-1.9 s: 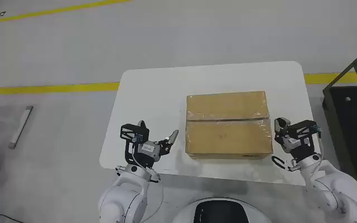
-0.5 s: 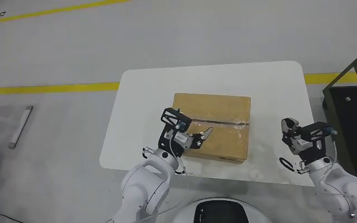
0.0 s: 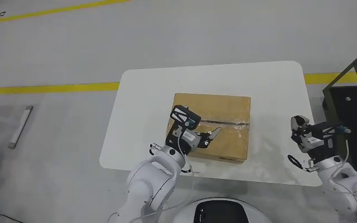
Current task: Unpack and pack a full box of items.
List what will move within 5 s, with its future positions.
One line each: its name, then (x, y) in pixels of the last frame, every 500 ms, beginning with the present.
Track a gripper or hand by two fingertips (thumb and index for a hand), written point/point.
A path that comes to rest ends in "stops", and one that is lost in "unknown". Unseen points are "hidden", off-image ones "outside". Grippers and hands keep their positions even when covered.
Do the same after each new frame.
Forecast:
strip of clear tape: (210, 122) (210, 122) (210, 122) (210, 122) (208, 120) (199, 109) (191, 99) (159, 102) (128, 104) hidden hidden
robot's left gripper: (184, 108)/(222, 131) (202, 107)/(233, 132) (217, 113)/(242, 141) (223, 117)/(235, 132) (224, 116)/(232, 125) (223, 115)/(224, 116) (190, 97)/(190, 97) (134, 95)/(134, 95) (109, 101)/(111, 101) (70, 109)/(111, 106) (65, 107)/(111, 107)
robot's right gripper: (291, 117)/(291, 117) (291, 116)/(291, 116) (293, 117)/(293, 117) (294, 116)/(294, 116) (293, 117)/(293, 117) (291, 116)/(291, 116) (276, 107)/(277, 107) (245, 114)/(245, 114) (239, 117)/(240, 117) (240, 117)/(240, 116) (248, 108)/(248, 108)

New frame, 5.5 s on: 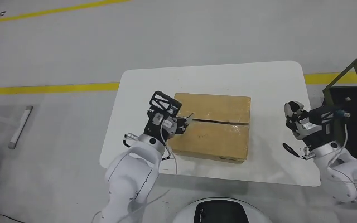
cardboard box: (208, 128) (208, 128) (208, 127) (211, 125) (216, 133) (218, 131) (218, 128) stops
person's left hand: outside outside outside outside outside (1, 38)/(1, 46) (7, 91)/(12, 97) (11, 123)/(18, 128) outside outside outside
robot's left gripper: (156, 94)/(195, 116) (195, 100)/(220, 129) (192, 98)/(213, 127) (204, 101)/(212, 114) (215, 113)/(216, 113) (197, 70)/(215, 98) (187, 57)/(206, 86) (189, 63)/(205, 91) (176, 75)/(206, 100) (164, 104)/(202, 125) (164, 106)/(202, 127)
robot's right gripper: (284, 103)/(284, 103) (291, 109)/(291, 109) (294, 111)/(295, 111) (290, 112)/(290, 111) (292, 111)/(292, 111) (294, 111)/(294, 111) (297, 114)/(298, 114) (298, 115)/(299, 115) (277, 124)/(277, 124) (269, 134)/(269, 133) (257, 133)/(262, 129)

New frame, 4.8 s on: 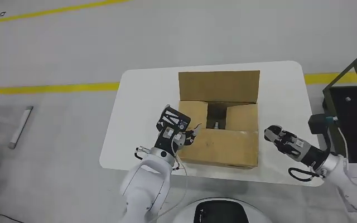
robot's left gripper: (164, 106)/(202, 127) (164, 106)/(202, 127) (164, 106)/(202, 127) (164, 106)/(202, 127) (162, 98)/(202, 119) (166, 103)/(201, 127) (177, 111)/(208, 139) (183, 115)/(214, 147) (177, 112)/(210, 141) (181, 111)/(215, 139) (190, 116)/(218, 141)
robot's right gripper: (262, 132)/(264, 130) (253, 136)/(259, 131) (253, 148)/(257, 141) (256, 157)/(257, 156) (255, 154)/(255, 153) (253, 155)/(253, 155) (264, 150)/(273, 134) (257, 147)/(258, 146) (249, 174)/(249, 174) (253, 155)/(253, 155) (267, 134)/(267, 134)

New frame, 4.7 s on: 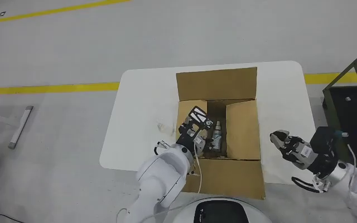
clear plastic bottle: (205, 135) (205, 135) (206, 135) (208, 135) (209, 134) stops
small white spray bottle: (217, 137) (217, 137) (219, 136) (222, 136) (225, 136) stops
robot's left gripper: (188, 114)/(221, 140) (189, 117)/(214, 143) (190, 119)/(201, 130) (198, 117)/(198, 118) (156, 102)/(187, 122) (138, 105)/(169, 123) (135, 108)/(166, 126) (156, 87)/(196, 110) (223, 109)/(260, 135) (224, 113)/(259, 136) (231, 126)/(260, 133)
robot's right gripper: (268, 135)/(269, 135) (264, 134)/(265, 134) (260, 131)/(260, 131) (252, 132)/(252, 132) (250, 133)/(250, 133) (251, 134)/(251, 134) (252, 133)/(253, 133) (276, 119)/(276, 119) (284, 123)/(284, 123) (282, 130)/(282, 130) (276, 134)/(276, 134)

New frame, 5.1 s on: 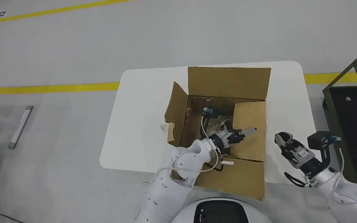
robot's left gripper: (229, 125)/(257, 131) (228, 131)/(254, 135) (240, 129)/(266, 134) (268, 128)/(302, 149) (279, 137)/(315, 163) (273, 135)/(309, 158) (224, 123)/(257, 141) (204, 122)/(236, 139) (200, 122)/(231, 137) (191, 124)/(221, 135) (192, 125)/(221, 137)
robot's right gripper: (274, 135)/(274, 135) (269, 138)/(269, 138) (267, 137)/(268, 136) (301, 121)/(304, 123) (311, 125)/(309, 128) (301, 130)/(301, 130) (297, 131)/(297, 131) (296, 131)/(297, 131) (294, 131)/(294, 131) (297, 129)/(297, 129) (298, 129)/(298, 129)

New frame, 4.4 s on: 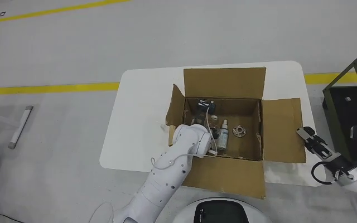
cardboard box: (224, 129) (224, 130) (224, 130) (224, 130) (226, 129) (228, 128) stops
clear plastic bottle: (210, 134) (212, 134) (214, 134) (215, 134) (209, 123) (203, 112) (192, 103) (166, 97) (144, 107) (149, 130) (155, 138)
robot's left gripper: (191, 124)/(221, 135) (193, 125)/(221, 137) (194, 127)/(219, 138) (195, 127)/(222, 142) (199, 129)/(219, 140) (208, 119)/(224, 126) (183, 108)/(201, 112) (158, 105)/(177, 106) (129, 111)/(148, 109) (140, 136)/(155, 135) (146, 141)/(163, 141)
robot's right gripper: (297, 129)/(297, 129) (298, 129)/(298, 129) (297, 129)/(297, 129) (296, 129)/(296, 129) (295, 129)/(295, 129) (300, 124)/(300, 124) (305, 123)/(305, 123) (307, 122)/(307, 122) (305, 121)/(305, 121) stops

